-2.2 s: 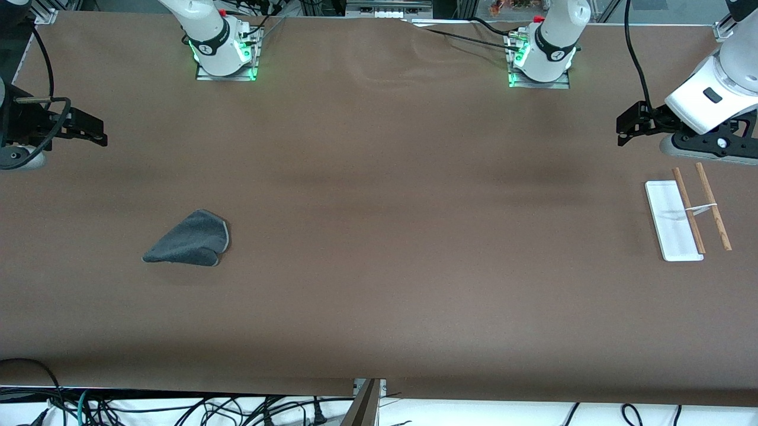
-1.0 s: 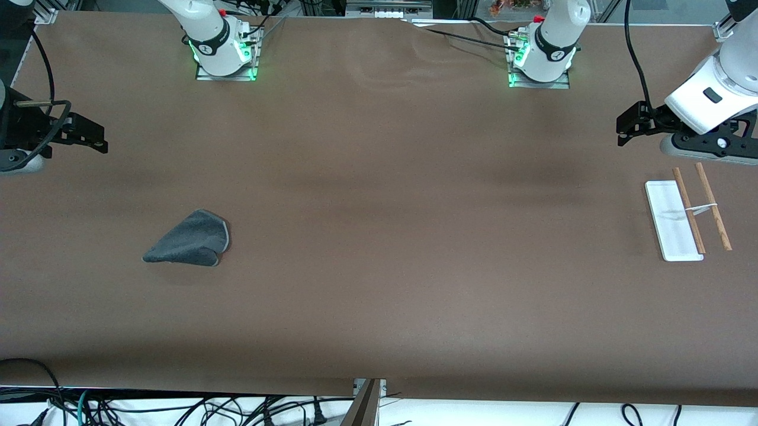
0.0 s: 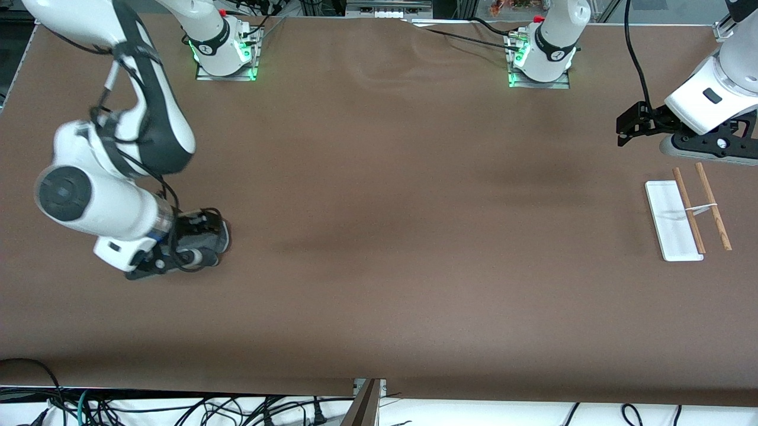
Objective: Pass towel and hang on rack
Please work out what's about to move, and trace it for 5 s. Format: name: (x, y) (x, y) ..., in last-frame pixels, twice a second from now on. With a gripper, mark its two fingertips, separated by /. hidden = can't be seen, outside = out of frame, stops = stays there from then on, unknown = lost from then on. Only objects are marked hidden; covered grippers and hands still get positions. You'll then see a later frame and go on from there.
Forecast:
grey towel with red underside: (192, 240) hidden hidden hidden (192, 240) (194, 241) (195, 241) (222, 235) (253, 227) (302, 225) (343, 216)
robot's left gripper: (621, 141)/(671, 148) (621, 141)/(671, 148) (621, 142)/(671, 148) (621, 142)/(671, 148) (620, 141)/(671, 148) (620, 141)/(671, 148) (620, 141)/(671, 147) (620, 139)/(670, 146) (620, 139)/(670, 145) (620, 134)/(670, 141) (581, 133)/(622, 145)
robot's right gripper: (176, 241)/(215, 230) (202, 250)/(236, 240) (211, 249)/(243, 241) (207, 234)/(238, 227) (206, 225)/(237, 219) (205, 228)/(232, 222) (218, 226)/(223, 225) (214, 229)/(215, 229) (218, 216)/(218, 216) (279, 195)/(280, 194) (333, 181)/(334, 181)

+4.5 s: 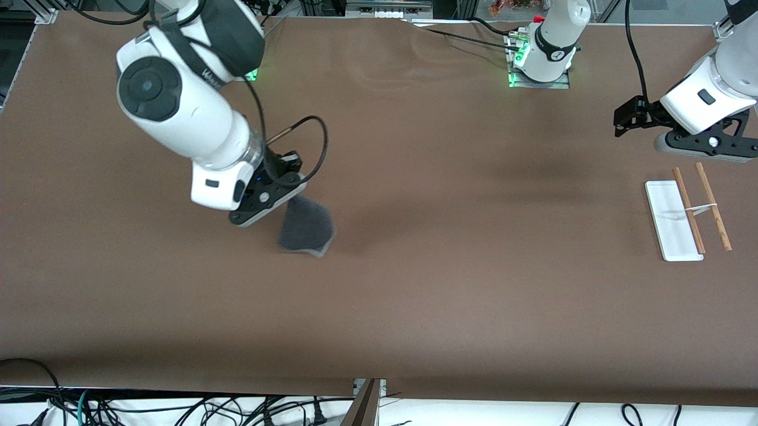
grey towel with red underside: (307, 225) (347, 214) (366, 205) (383, 196) (386, 193) (388, 190) (393, 189) (403, 193) (437, 204) (515, 214) (646, 227)
robot's left gripper: (619, 133)/(668, 139) (576, 133)/(615, 147) (521, 154)/(545, 181) (457, 156)/(471, 192) (417, 164)/(428, 201) (396, 177)/(404, 197) (399, 188)/(399, 189) (404, 192)/(404, 193) (444, 201)/(445, 202) (534, 208)/(534, 209) (659, 209)/(659, 210)
robot's right gripper: (286, 193)/(287, 192) (337, 180)/(338, 180) (377, 165)/(378, 165) (390, 157)/(391, 157) (397, 153)/(398, 153) (397, 153)/(398, 153) (398, 153)/(398, 153) (381, 160)/(406, 153) (337, 175)/(381, 164) (238, 207)/(282, 196) (102, 211)/(152, 202)

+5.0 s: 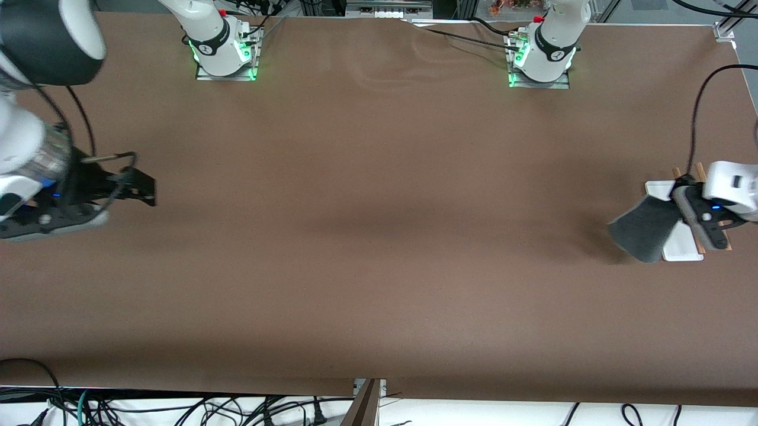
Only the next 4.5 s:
grey towel with red underside: (646, 227) (690, 214) (699, 211) stops
robot's left gripper: (657, 209)/(658, 210) (718, 193)/(719, 194) (735, 195)/(735, 196) (726, 198)/(731, 205) (729, 189)/(752, 215) outside (749, 172)/outside (684, 166)/(726, 189) (636, 153)/(685, 162) (629, 148)/(675, 153)
robot's right gripper: (103, 212)/(154, 202) (46, 177)/(99, 172) (24, 160)/(80, 157) (32, 155)/(84, 152) stops

